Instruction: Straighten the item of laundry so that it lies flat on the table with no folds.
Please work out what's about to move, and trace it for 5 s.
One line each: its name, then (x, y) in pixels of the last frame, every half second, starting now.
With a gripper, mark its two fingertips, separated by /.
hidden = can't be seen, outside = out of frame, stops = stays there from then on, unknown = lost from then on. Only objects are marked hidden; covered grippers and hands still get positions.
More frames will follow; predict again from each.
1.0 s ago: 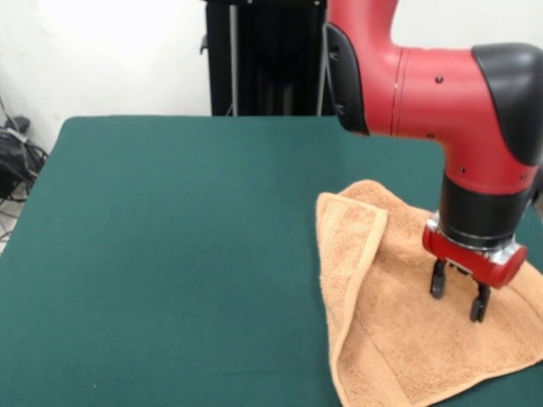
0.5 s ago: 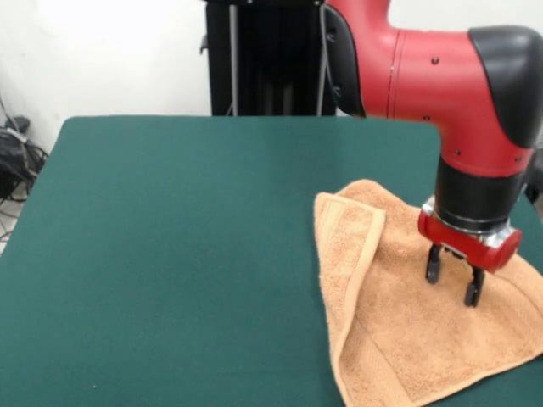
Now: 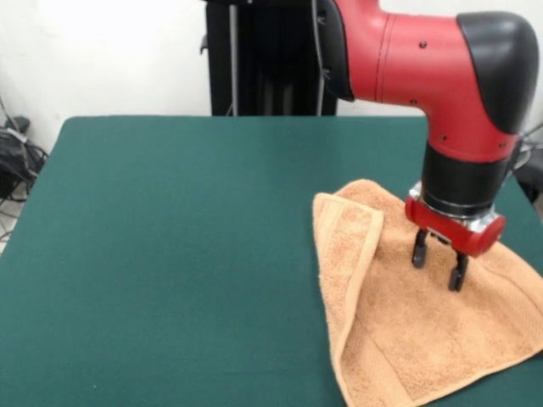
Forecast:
orange towel: (417, 299) (417, 298) (414, 298) (411, 298) (408, 297) (401, 294) (391, 293) stops
gripper: (456, 289)/(427, 272) (433, 284)/(406, 267) (396, 290)/(371, 272) (380, 292)/(357, 274) (359, 282)/(337, 264) (329, 268)/(307, 250) (279, 253)/(260, 235) (215, 252)/(198, 233) (191, 274)/(174, 255) (242, 263)/(220, 243) (292, 247)/(265, 226)

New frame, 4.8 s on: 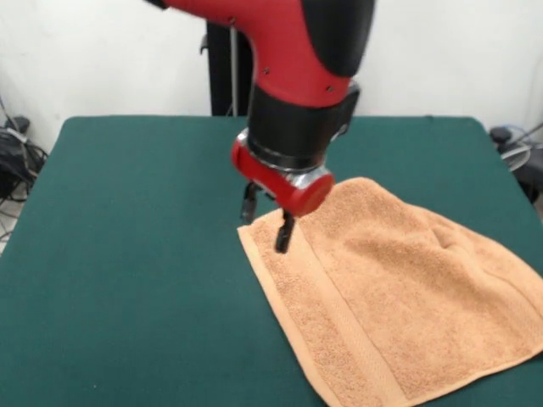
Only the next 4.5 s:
orange towel: (391, 293) (391, 293) (391, 293) (391, 293) (389, 302) (384, 318) (377, 331) (372, 339) (359, 346) (350, 351)
gripper: (265, 251)/(240, 230) (322, 255)/(292, 234) (373, 288)/(341, 267) (394, 320)/(363, 300) (400, 352)/(370, 331) (399, 381)/(367, 359) (392, 403)/(359, 379) outside/(352, 387) outside/(342, 395) outside

